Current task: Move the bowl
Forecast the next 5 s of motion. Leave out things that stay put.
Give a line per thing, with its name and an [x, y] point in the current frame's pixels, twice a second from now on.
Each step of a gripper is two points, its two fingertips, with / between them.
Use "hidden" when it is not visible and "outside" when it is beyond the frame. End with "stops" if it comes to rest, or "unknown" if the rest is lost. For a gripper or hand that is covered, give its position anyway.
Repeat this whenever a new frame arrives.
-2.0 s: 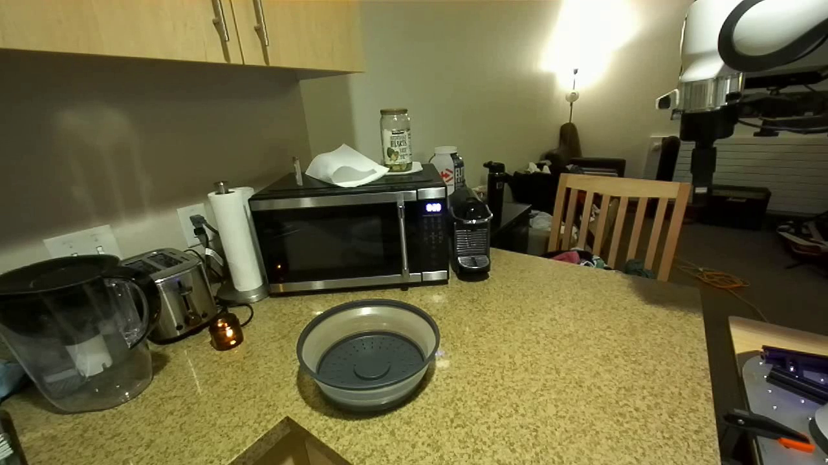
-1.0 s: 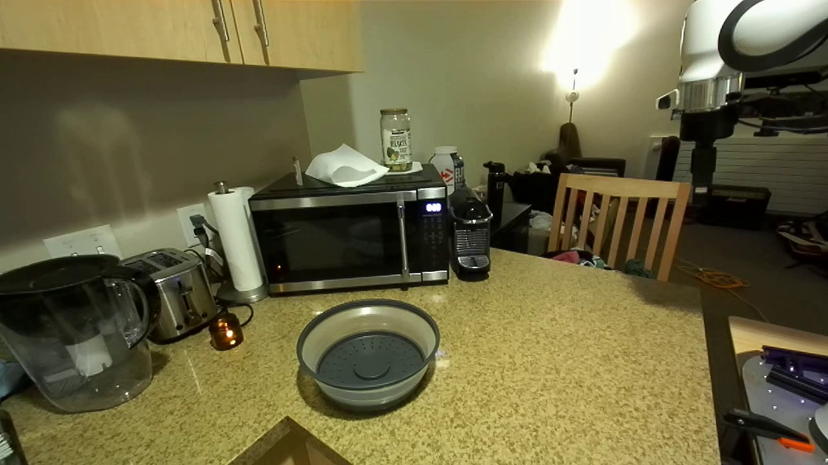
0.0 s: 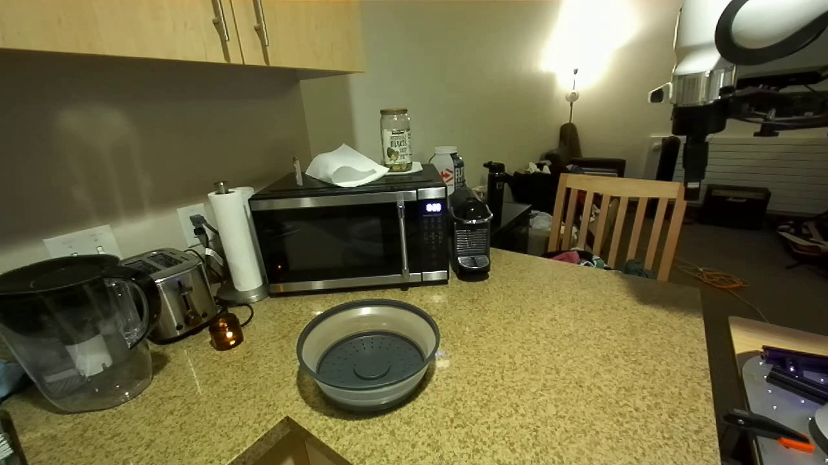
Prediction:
gripper: [691, 186]/[691, 199] [673, 181]/[675, 194] [657, 177]/[659, 188] [645, 172]/[646, 182] [630, 177]/[632, 188] [612, 181]/[618, 194] [591, 177]/[598, 192] [579, 178]/[587, 194] stops

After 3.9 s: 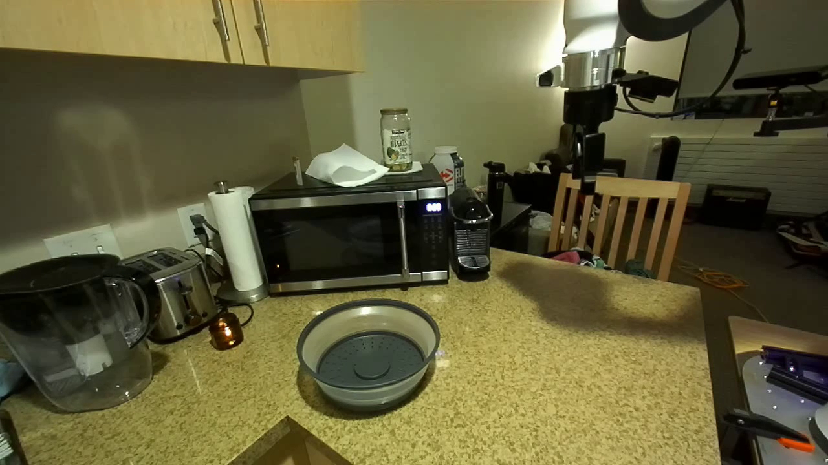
gripper: [579, 178]/[587, 194] [579, 178]/[587, 194] [579, 179]/[586, 194] [548, 180]/[554, 196] [506, 191]/[505, 205] [481, 200]/[473, 215] [472, 219]/[460, 235] [468, 237]/[456, 255] [456, 252]/[443, 271] [445, 268]/[427, 288] [433, 273]/[407, 289]

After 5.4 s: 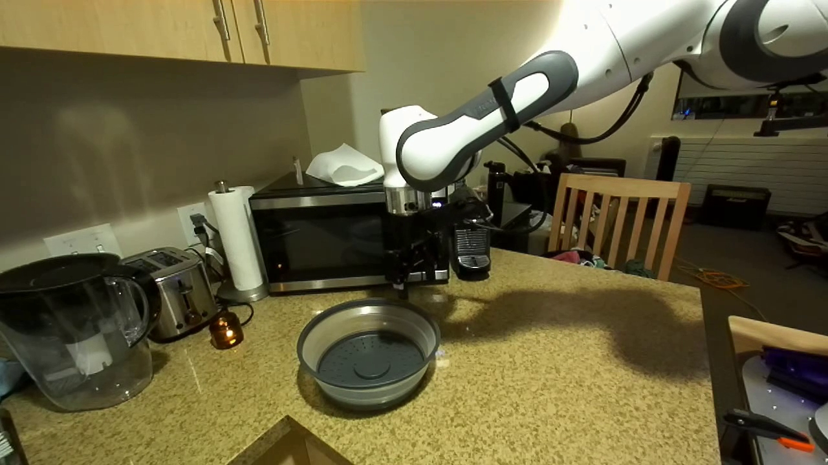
gray collapsible bowl: [369, 354] [369, 354] [369, 354] [369, 354] [369, 354] [368, 354] [358, 359] [353, 362] [347, 365] [352, 353] [358, 338]
gripper: [431, 281]/[406, 297] [432, 281]/[407, 298] [432, 281]/[407, 298] [432, 282]/[407, 298] [434, 297]/[409, 315] [423, 310]/[396, 327] [413, 322]/[385, 338] [407, 332]/[390, 341] [400, 337]/[397, 338] [399, 336]/[397, 337] [403, 322]/[401, 323]

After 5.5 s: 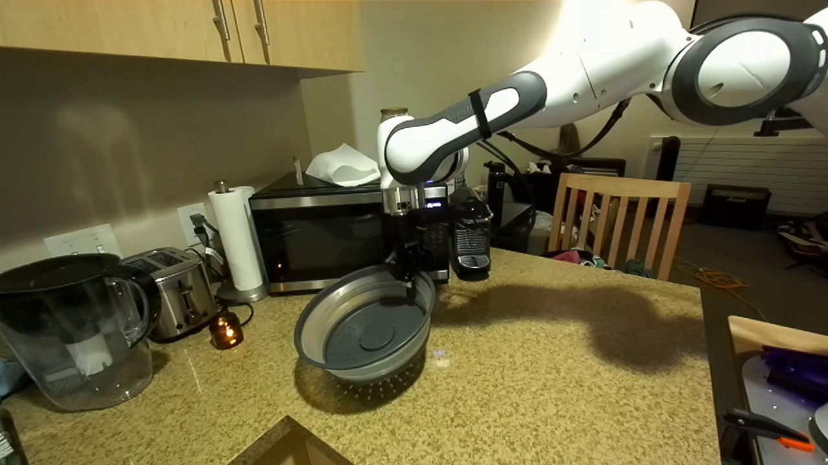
gray collapsible bowl: [365, 323] [388, 312] [415, 307] [441, 310] [462, 311] [481, 305] [501, 297] [507, 291] [514, 285] [521, 282] [530, 289]
gripper: [416, 296]/[414, 297] [434, 285]/[432, 286] [458, 278]/[456, 279] [479, 280]/[478, 280] [497, 286]/[496, 287] [518, 285]/[517, 285] [535, 281]/[534, 281] [550, 278]/[549, 278] [557, 281]/[555, 281] [568, 278]/[566, 278] [578, 281]/[575, 280]

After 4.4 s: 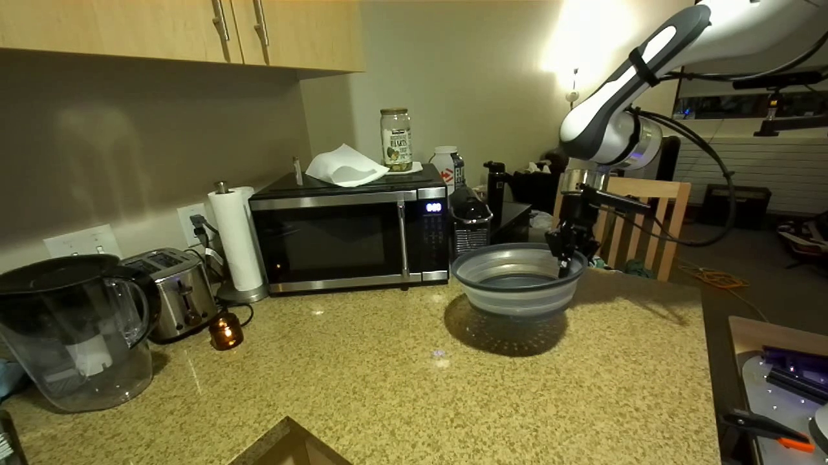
gray collapsible bowl: [519, 280] [528, 288] [537, 295] [545, 301] [553, 307] stops
gripper: [567, 280]/[565, 279] [576, 279]/[573, 278] [587, 292]/[585, 292] [601, 303]/[598, 302] [605, 309]/[603, 309] [601, 314]/[598, 314] stops

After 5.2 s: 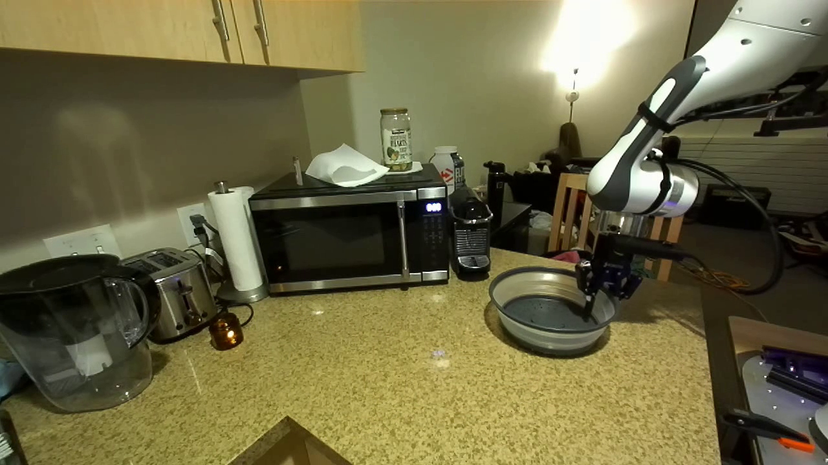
gripper: [608, 314]/[590, 312] [610, 314]/[587, 310] [618, 311]/[582, 306] [619, 310]/[581, 305] [619, 310]/[581, 305] [619, 310]/[581, 305] [617, 305]/[579, 299] [615, 294]/[578, 289] [623, 283]/[586, 282] [618, 265]/[583, 265] [617, 255]/[585, 256]

